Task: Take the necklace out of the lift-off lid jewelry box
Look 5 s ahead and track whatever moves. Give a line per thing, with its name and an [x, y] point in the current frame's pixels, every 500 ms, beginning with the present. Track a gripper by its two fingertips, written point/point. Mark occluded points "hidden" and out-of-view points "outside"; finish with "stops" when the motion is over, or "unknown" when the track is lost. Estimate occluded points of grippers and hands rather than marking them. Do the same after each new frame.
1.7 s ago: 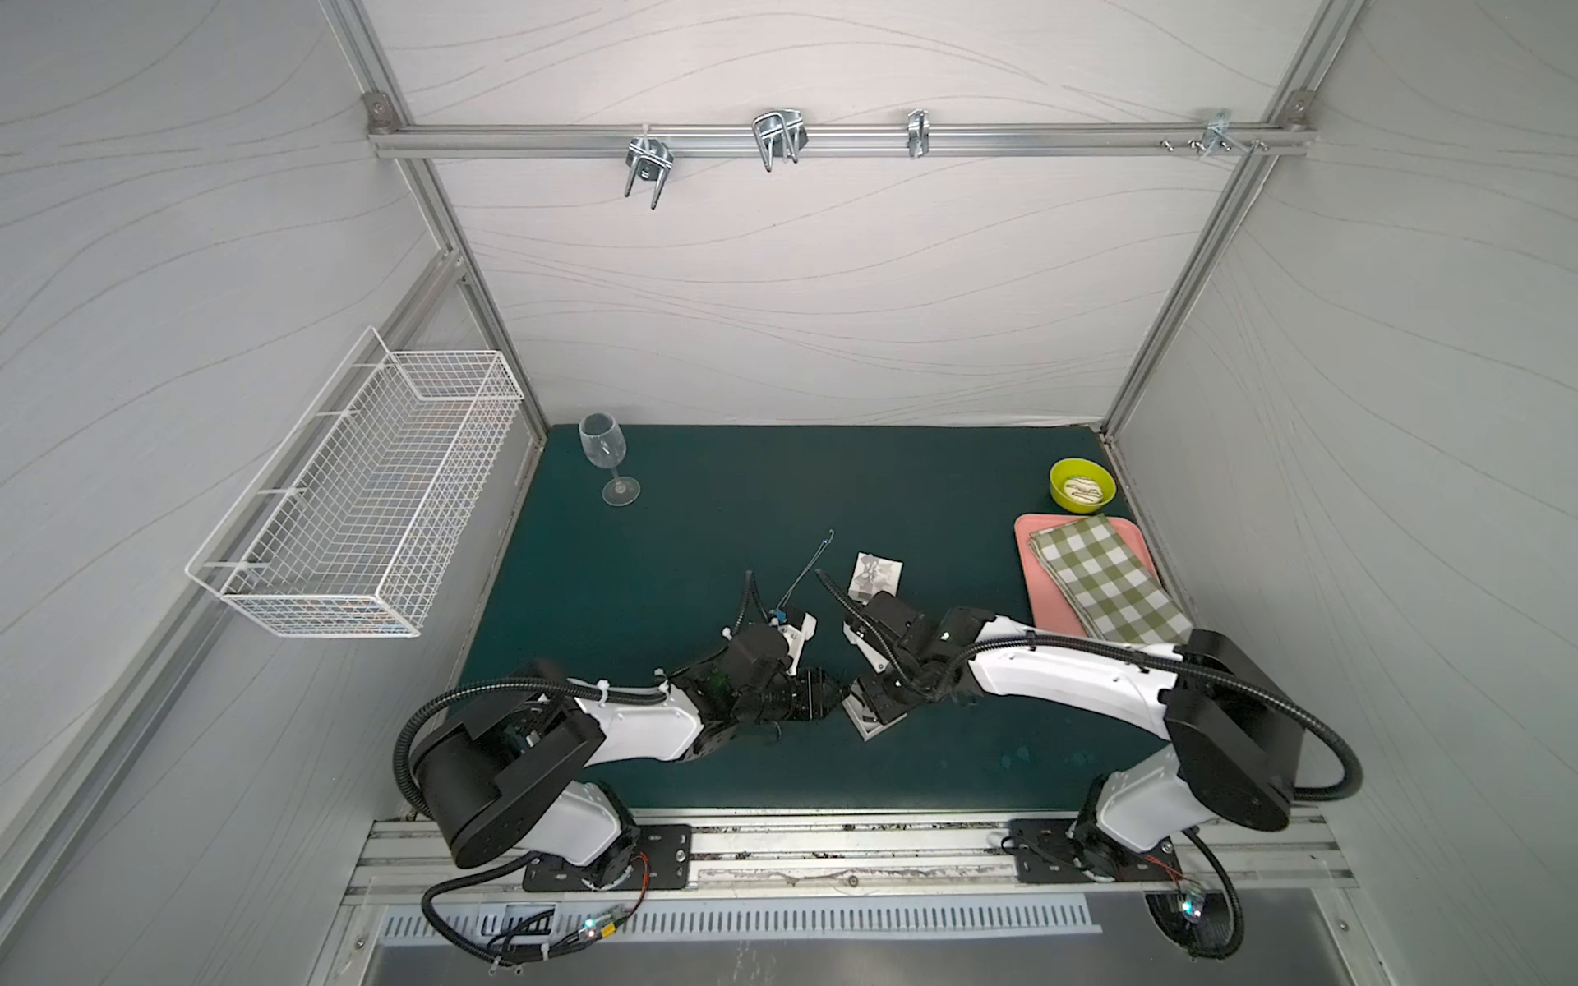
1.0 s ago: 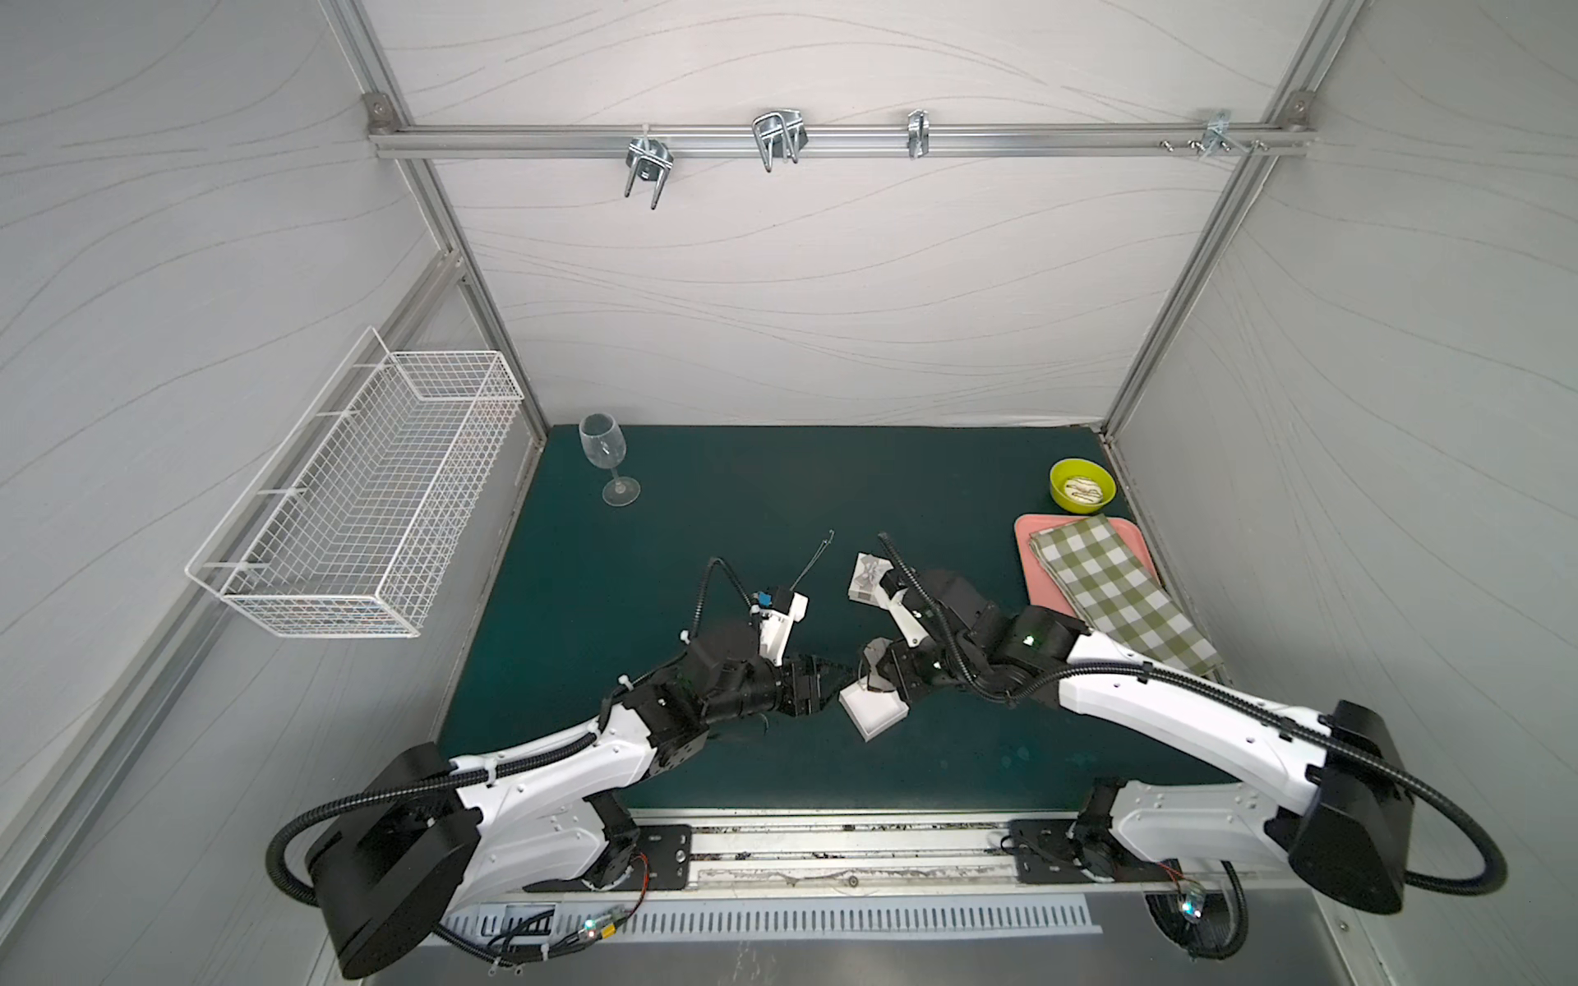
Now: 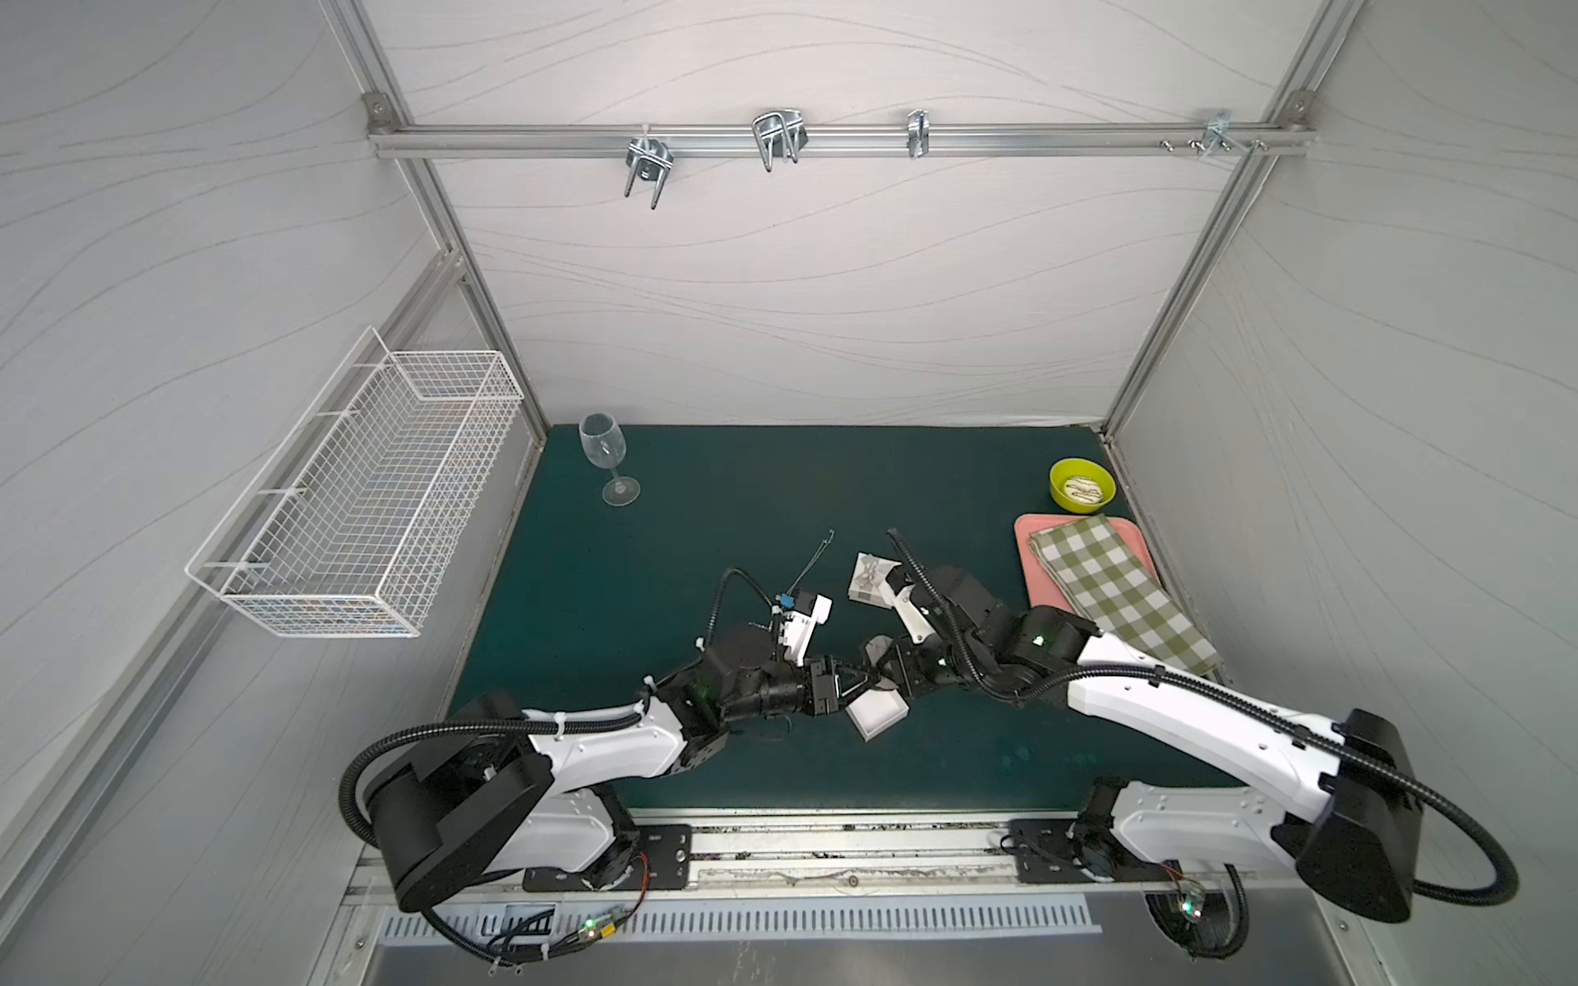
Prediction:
grey foam insert: [883, 661] [883, 659] [878, 653] [850, 632] [848, 611] [855, 617] [851, 621] [850, 619] [843, 623] [827, 649] [793, 671]
left gripper: [875, 673]/[873, 680] [874, 673]/[873, 679] [864, 666]/[864, 673] [835, 644]/[835, 649] [831, 624]/[831, 631] [835, 632]/[835, 637] [831, 636]/[831, 641] [830, 634]/[830, 641] [820, 637]/[820, 642] [803, 658]/[803, 665] [773, 685]/[773, 692]
right gripper: [878, 663]/[888, 678] [876, 660]/[888, 676] [877, 653]/[888, 672] [899, 653]/[907, 670] [900, 647]/[895, 679] [879, 635]/[875, 657] [873, 618]/[870, 643] [873, 614]/[871, 640] [873, 611]/[875, 618] [893, 574]/[894, 582] [878, 556]/[881, 563]

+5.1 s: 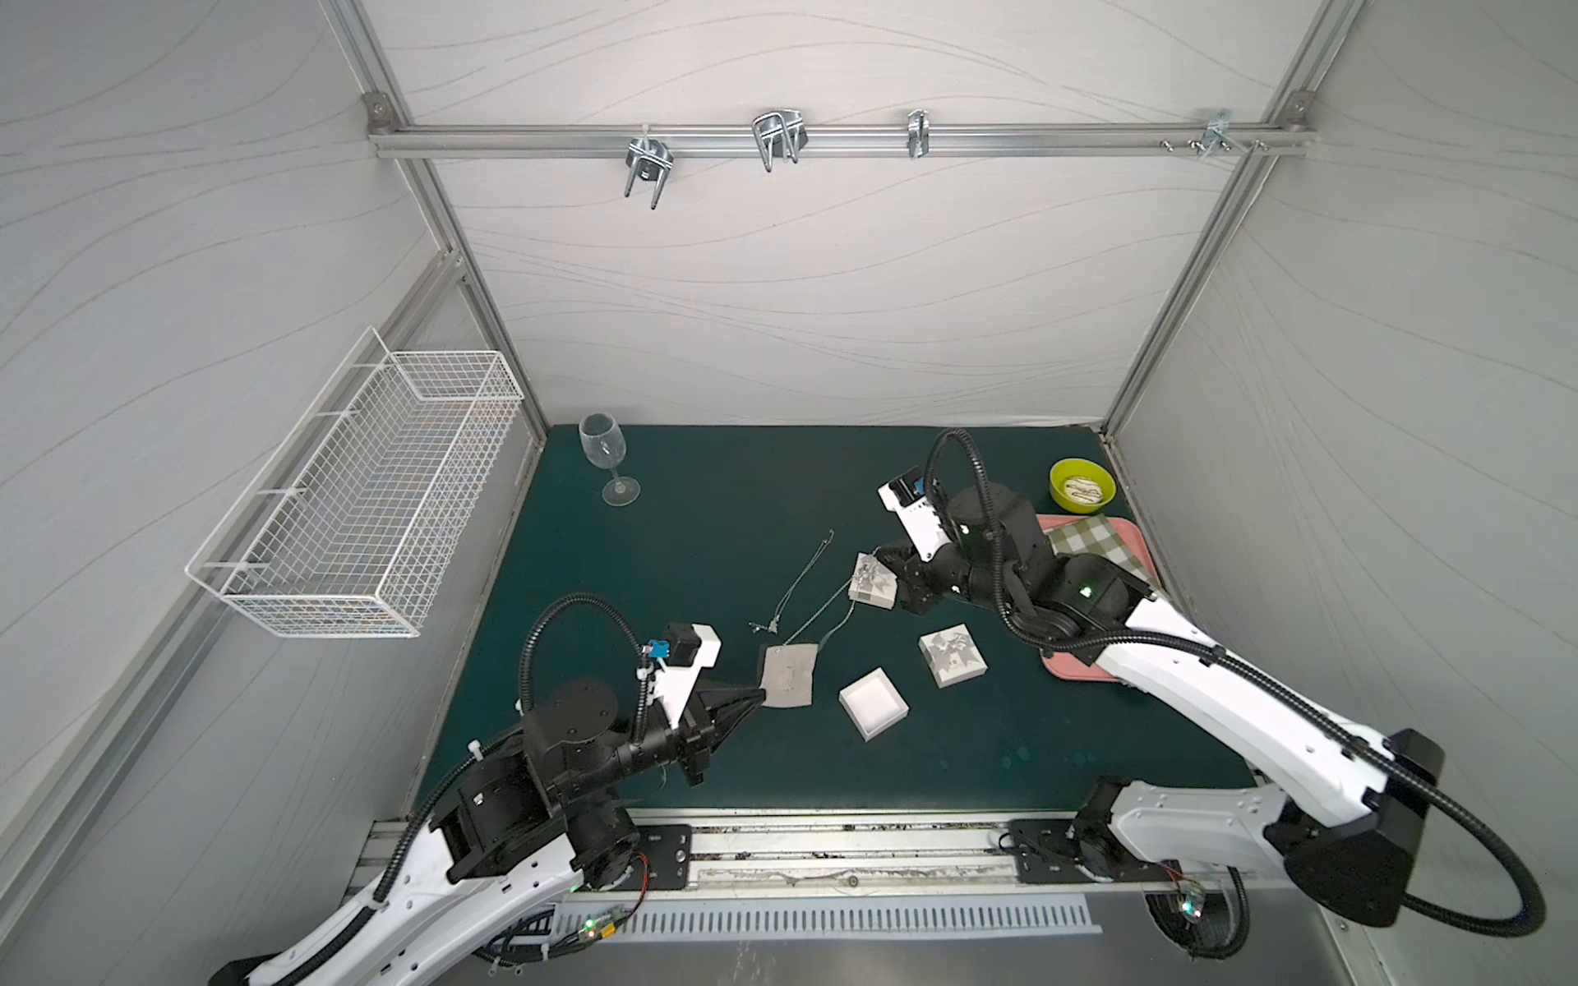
grey foam insert: [786, 675] [772, 683] [774, 688] [755, 669] [718, 646] [703, 642] [691, 641] [673, 640] [703, 638] [777, 633] [836, 608]
silver chain necklace: [833, 624] [819, 616] [816, 604] hidden [812, 664] [791, 674] [777, 675] [754, 674] [741, 672] [738, 671] hidden
left gripper: [767, 690]/[767, 698] [752, 700]/[752, 707] [755, 703]/[755, 710] [738, 685]/[739, 691] [704, 664]/[707, 669] [690, 661]/[693, 666] [679, 659]/[682, 666] [662, 659]/[667, 664] [692, 657]/[695, 662] [763, 648]/[763, 655] [817, 629]/[817, 637]
right gripper: [875, 552]/[878, 560] [860, 555]/[863, 562] [879, 514]/[882, 522] [871, 526]/[874, 533] [828, 591]/[832, 598] [782, 644]/[787, 652] [741, 638]/[746, 646] [693, 641]/[701, 653] [731, 626]/[740, 640] [843, 599]/[847, 608] [902, 615]/[902, 622]

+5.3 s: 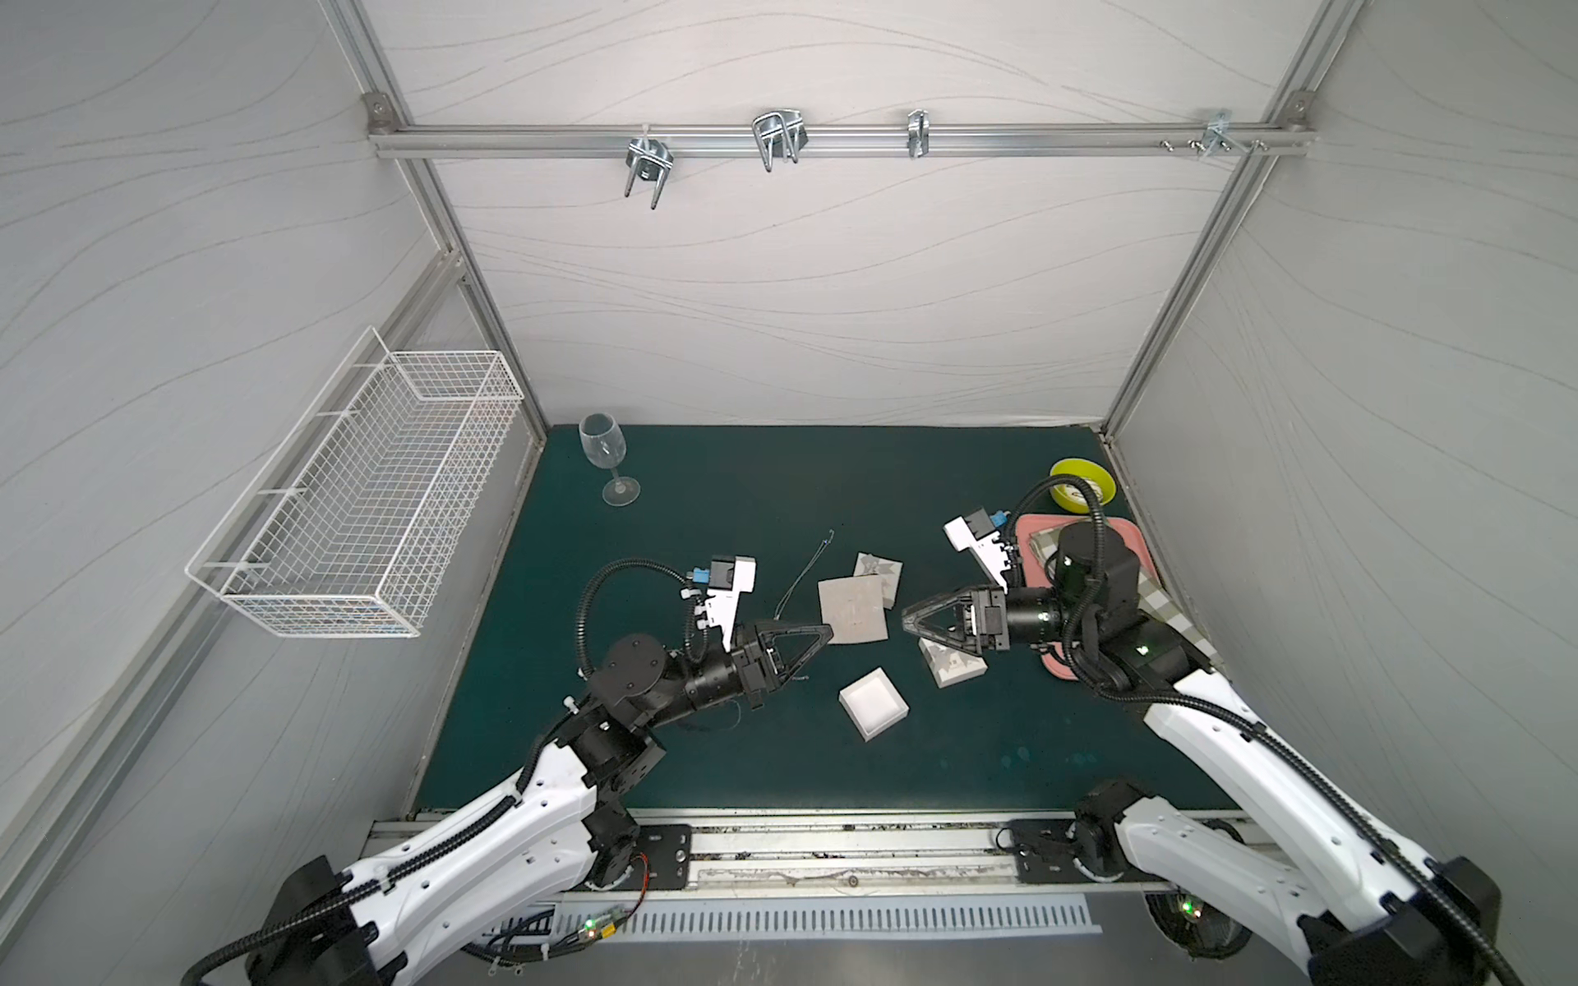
grey foam insert: [853, 609] [859, 617] [870, 624] [879, 647] [879, 675] [875, 688] [874, 700] [883, 709] stops
left gripper: [833, 629]/[833, 636] [839, 634]/[839, 642] [843, 644]/[843, 652] [820, 669]/[817, 682] [822, 699]/[817, 714] [836, 706]/[831, 721] [844, 703]/[839, 717] stops
right gripper: [900, 614]/[902, 626] [891, 615]/[892, 626] [891, 617]/[891, 626] [897, 638]/[897, 646] [894, 663]/[896, 670] [889, 674]/[891, 682] [886, 685]/[889, 693] [883, 693]/[887, 700] [883, 697]/[888, 704] [885, 717]/[893, 725] [875, 693]/[883, 703]

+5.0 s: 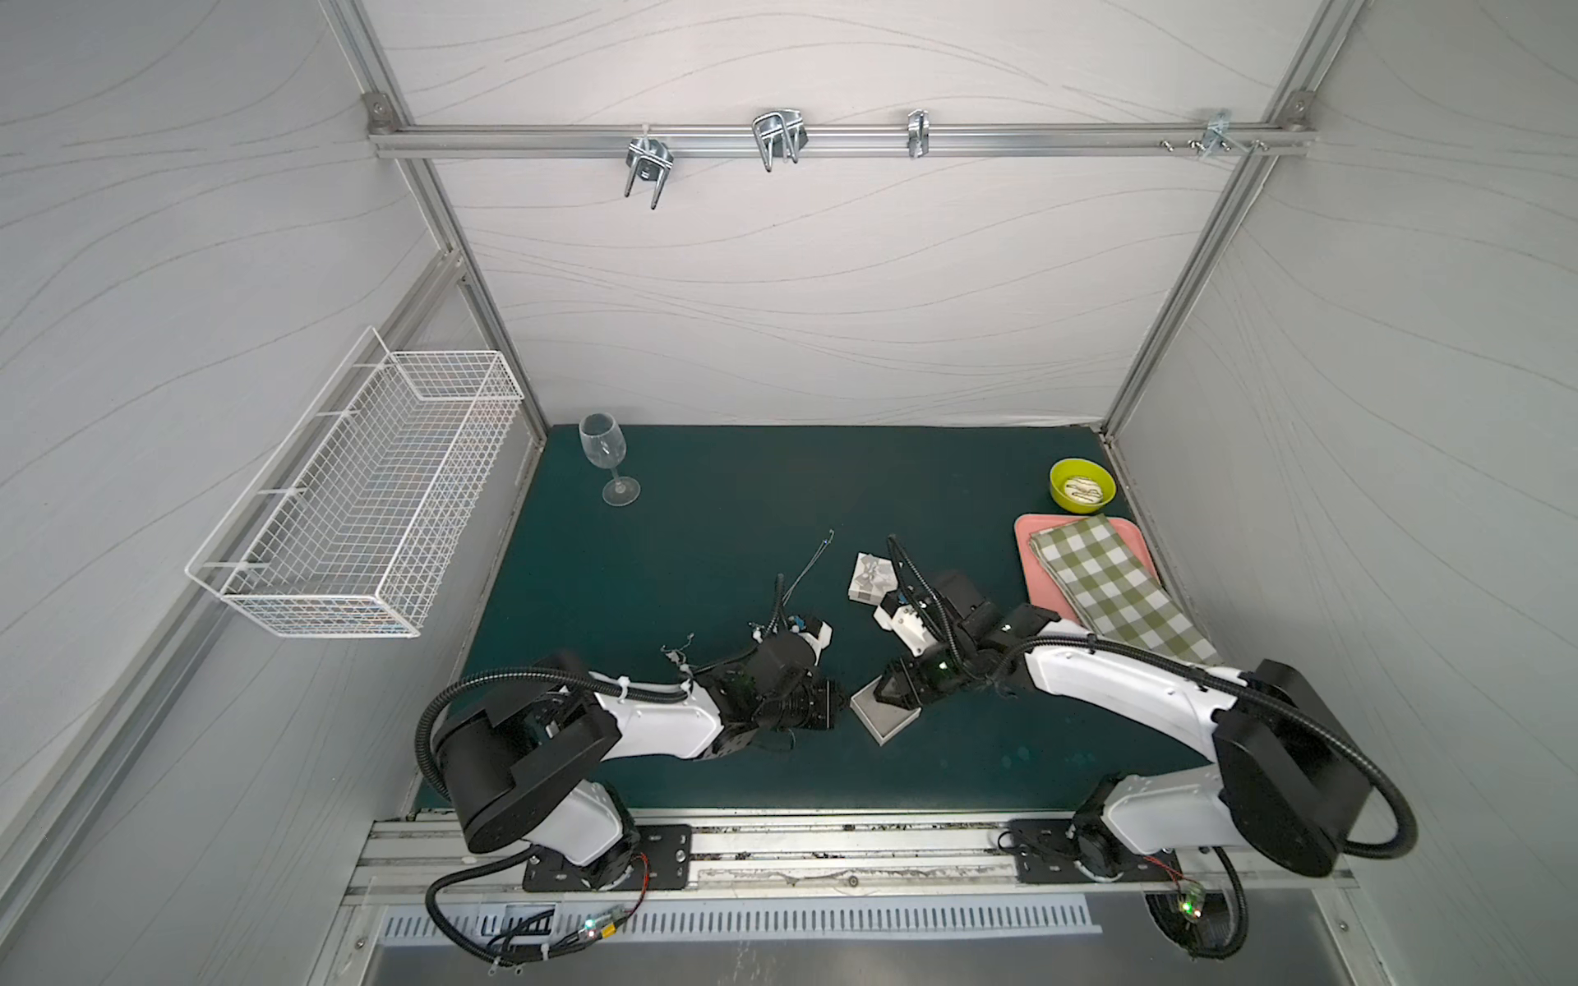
white box lid with bow: hidden hidden [952, 656] [952, 656] [952, 656] [952, 656] [942, 669] [934, 679] [928, 686] [921, 691] [912, 693]
left gripper: [848, 695]/[846, 710] [848, 689]/[844, 704] [832, 662]/[829, 677] [830, 671]/[828, 686] [827, 689]/[825, 704] [826, 697]/[824, 711] [840, 700]/[837, 714] [842, 695]/[840, 710] stops
right gripper: [875, 693]/[883, 703] [869, 693]/[877, 703] [892, 632]/[909, 653] [923, 628]/[943, 651] [924, 639]/[939, 663] [924, 639]/[941, 662] [915, 652]/[930, 674] [908, 663]/[925, 684] [903, 672]/[922, 693] [897, 678]/[916, 698] [889, 679]/[909, 698]

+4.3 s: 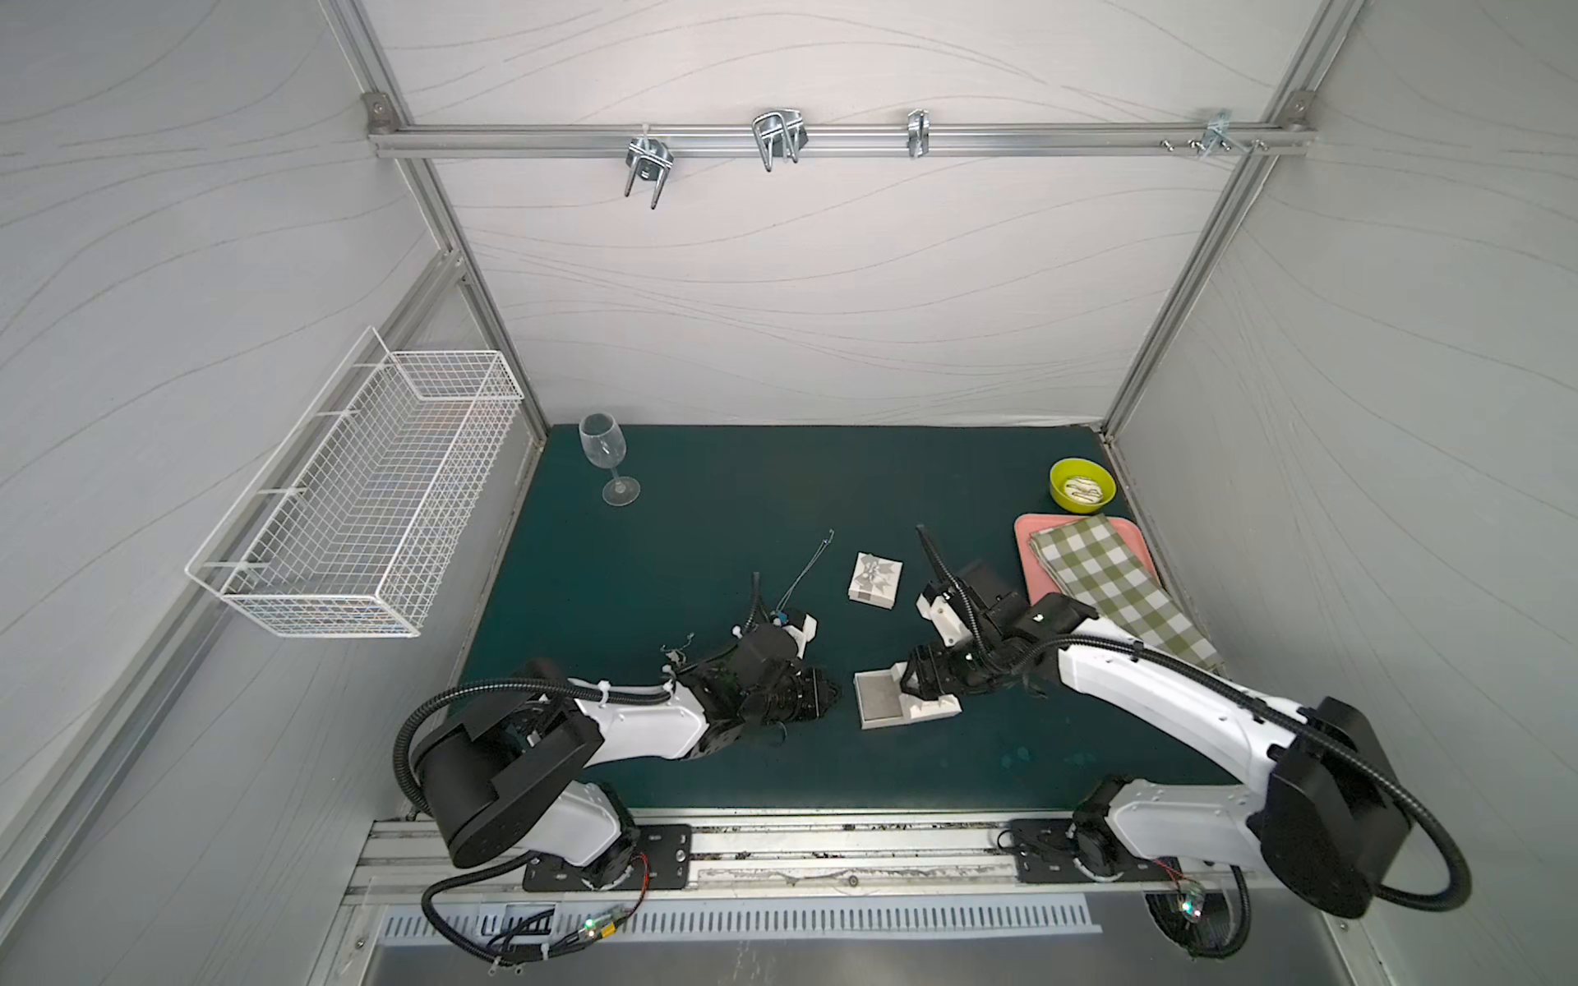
white box lid with bow: [925, 690] [916, 692] [907, 694] [899, 695] stops

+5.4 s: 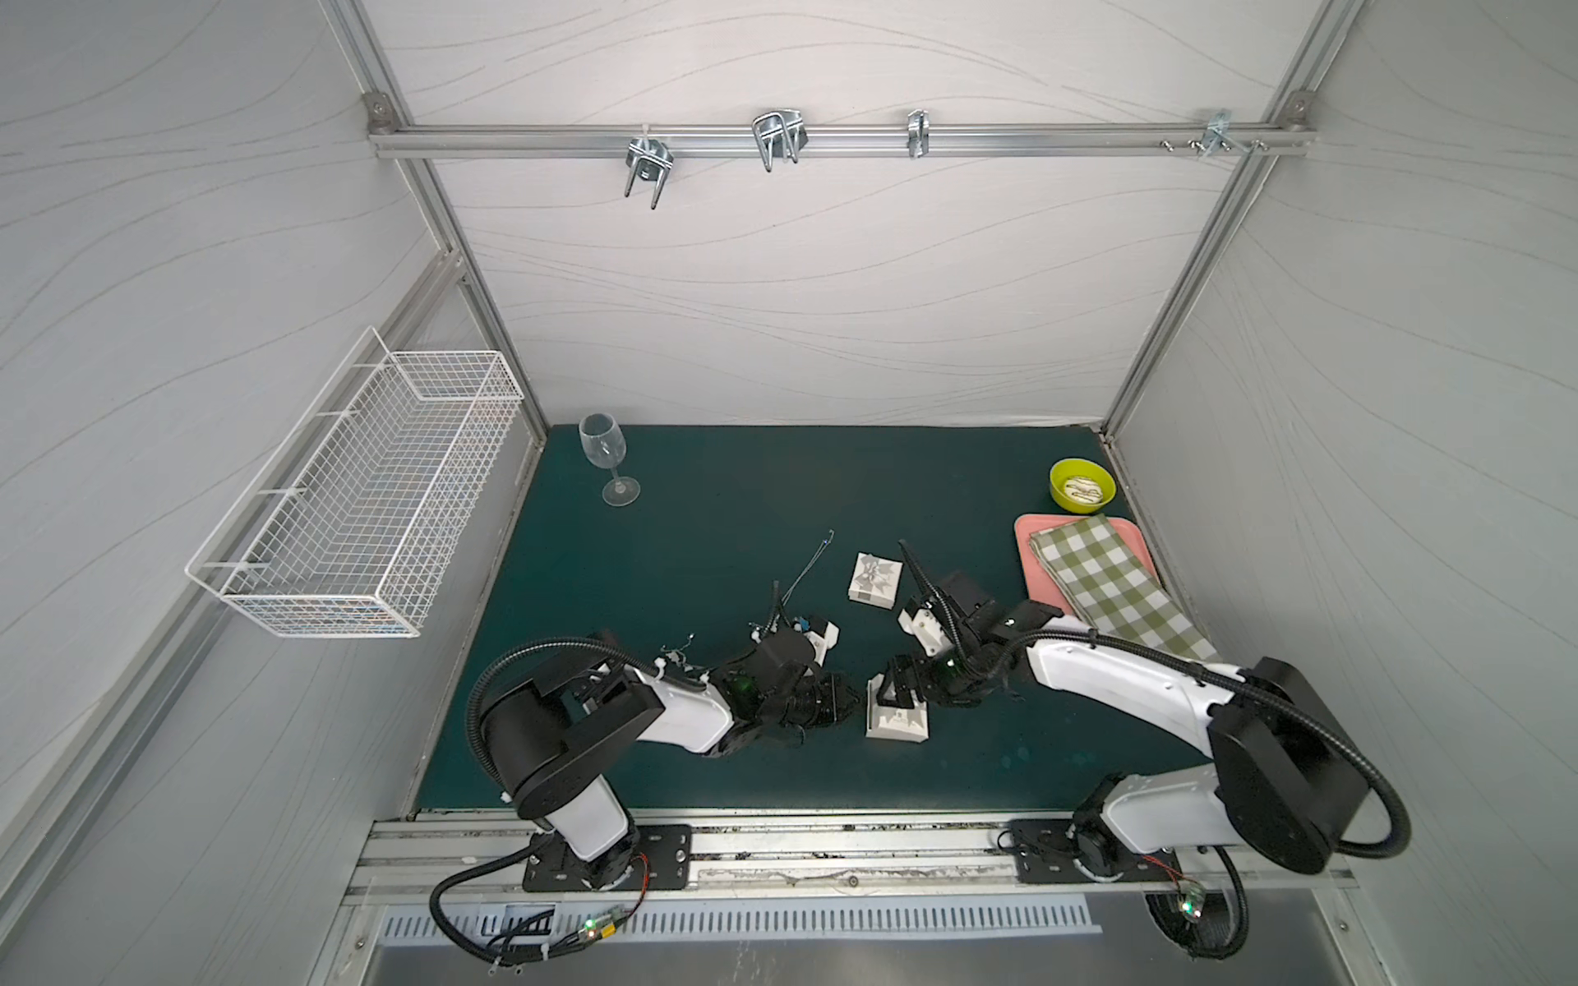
left gripper: [863, 695]/[860, 707] [863, 695]/[860, 707] [865, 697]/[862, 709] [869, 698]/[867, 710] [870, 698]/[868, 710] [870, 698]/[868, 710] [868, 700]/[865, 712] [836, 666]/[833, 679] [789, 620]/[785, 635] [733, 597]/[731, 614] [688, 579]/[688, 597]
right gripper: [880, 695]/[905, 707] [882, 693]/[907, 706] [881, 698]/[905, 711] [882, 698]/[907, 710] [885, 690]/[910, 705] [880, 698]/[905, 710] [875, 703]/[900, 712] [882, 672]/[900, 688] [908, 625]/[918, 650] [965, 611]/[970, 637] [1011, 599]/[1011, 626]

